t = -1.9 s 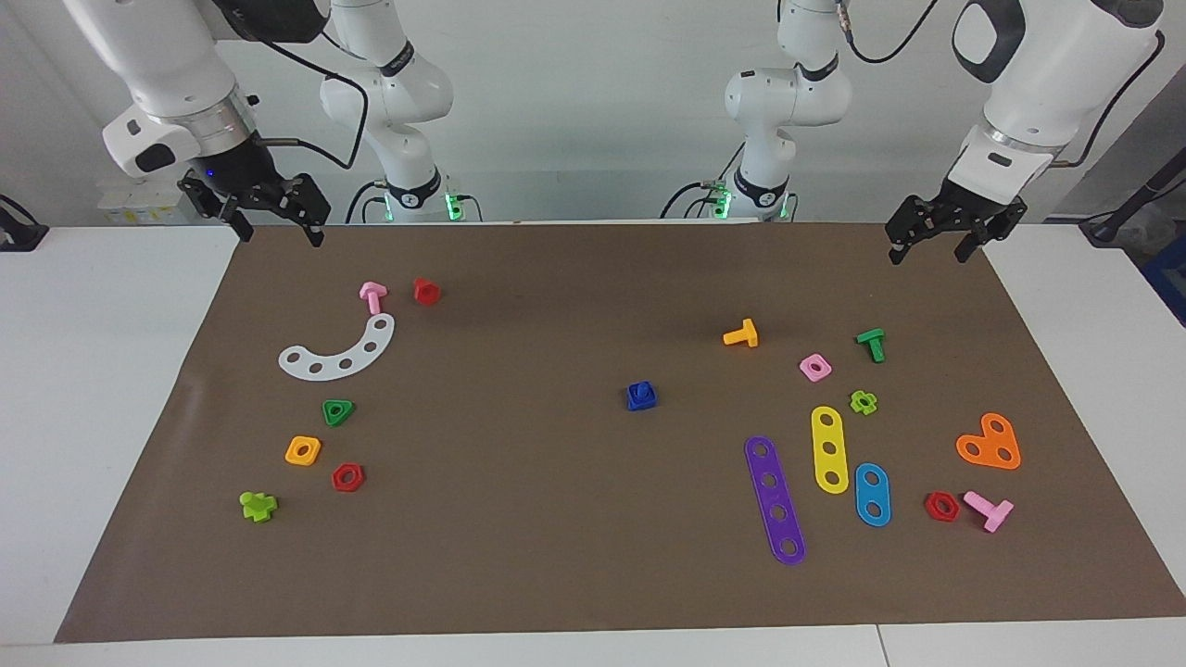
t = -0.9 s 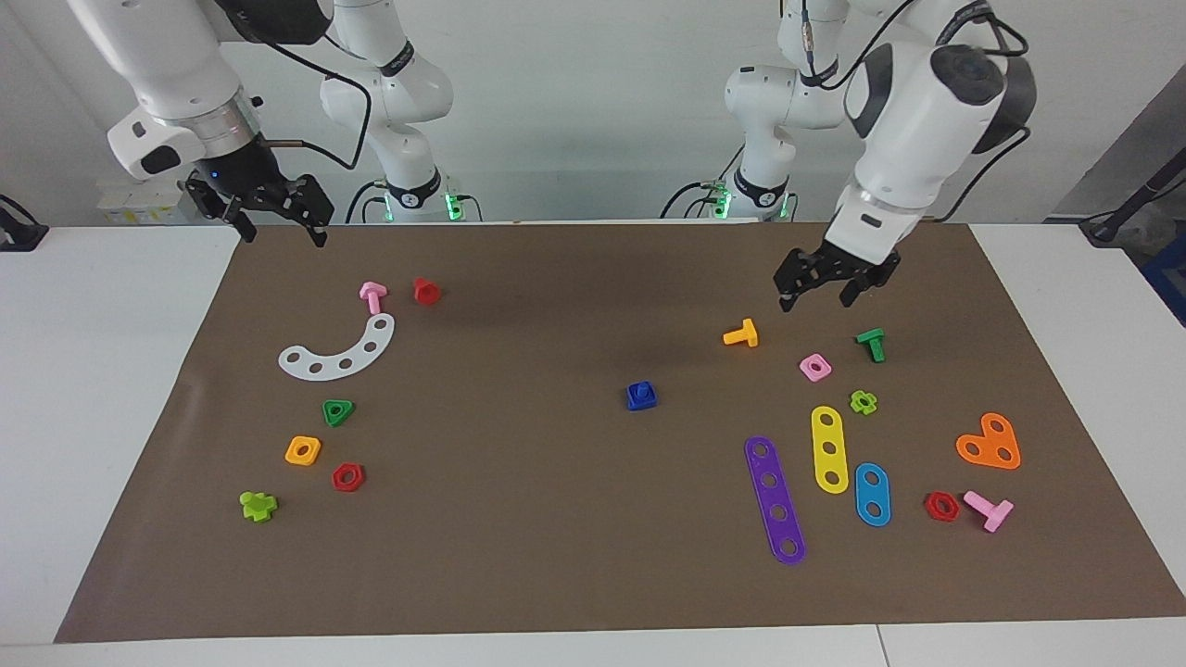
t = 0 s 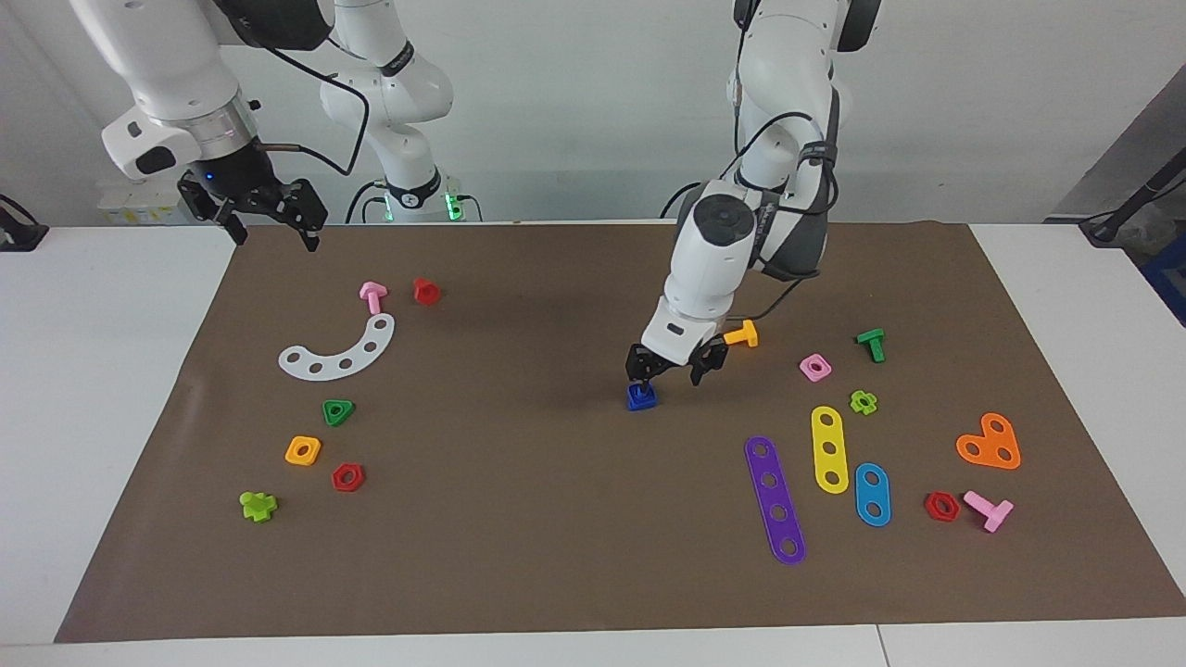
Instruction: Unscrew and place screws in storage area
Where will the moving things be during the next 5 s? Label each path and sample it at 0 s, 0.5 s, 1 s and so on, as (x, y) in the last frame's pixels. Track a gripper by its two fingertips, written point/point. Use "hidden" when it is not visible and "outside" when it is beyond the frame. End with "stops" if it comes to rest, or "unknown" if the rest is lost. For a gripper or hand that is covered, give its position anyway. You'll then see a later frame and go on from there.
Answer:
blue square nut: (641, 391) (641, 391) (641, 391) (645, 391) (653, 389) (695, 390) (744, 395) stops
robot's left gripper: (635, 394)/(682, 388) (629, 403)/(669, 397) (629, 401)/(660, 397) (632, 400)/(656, 397) (635, 396)/(659, 392) (680, 399)/(706, 394) (748, 395)/(773, 394) (735, 392)/(775, 392) (790, 362)/(842, 363) (882, 319)/(935, 323) (918, 264)/(977, 260)
robot's right gripper: (243, 239)/(310, 245) (244, 238)/(310, 245) (245, 237)/(311, 243) (245, 237)/(311, 243) (246, 238)/(312, 244) (247, 237)/(313, 242) (367, 278)/(432, 281) (571, 361)/(627, 365) (621, 399)/(673, 401) (633, 400)/(664, 400) (634, 403)/(657, 403)

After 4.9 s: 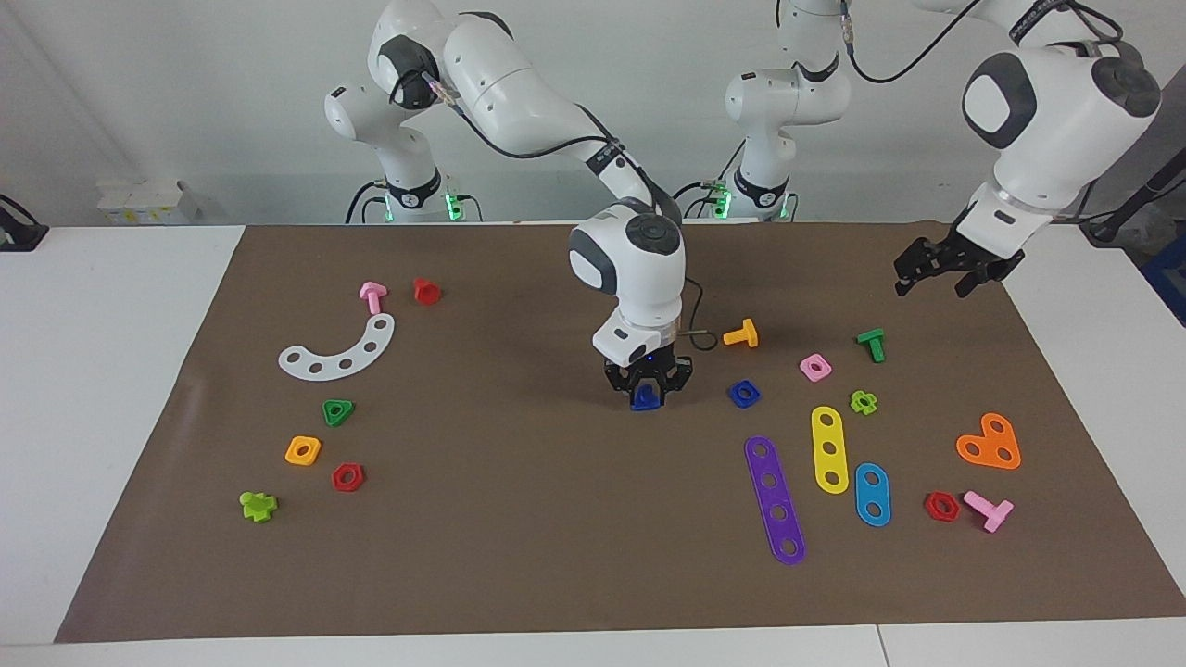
blue triangular-head screw: (645, 398) (648, 395) (601, 402) (444, 409) (378, 407) stops
robot's left gripper: (914, 272)/(972, 270) (914, 261)/(971, 257) (912, 262)/(970, 257) (914, 262)/(971, 257) (937, 252)/(997, 246) (960, 256)/(1020, 248) (965, 268)/(1027, 259) (966, 276)/(1028, 268) (947, 276)/(1009, 273) stops
robot's right gripper: (633, 403)/(658, 403) (645, 400)/(655, 399) (613, 411)/(624, 411) (417, 406)/(429, 406) (366, 408)/(377, 408) (369, 401)/(379, 401) (349, 398)/(386, 398) (278, 332)/(340, 335) (228, 254)/(293, 256) (203, 223)/(272, 224) (215, 223)/(285, 222)

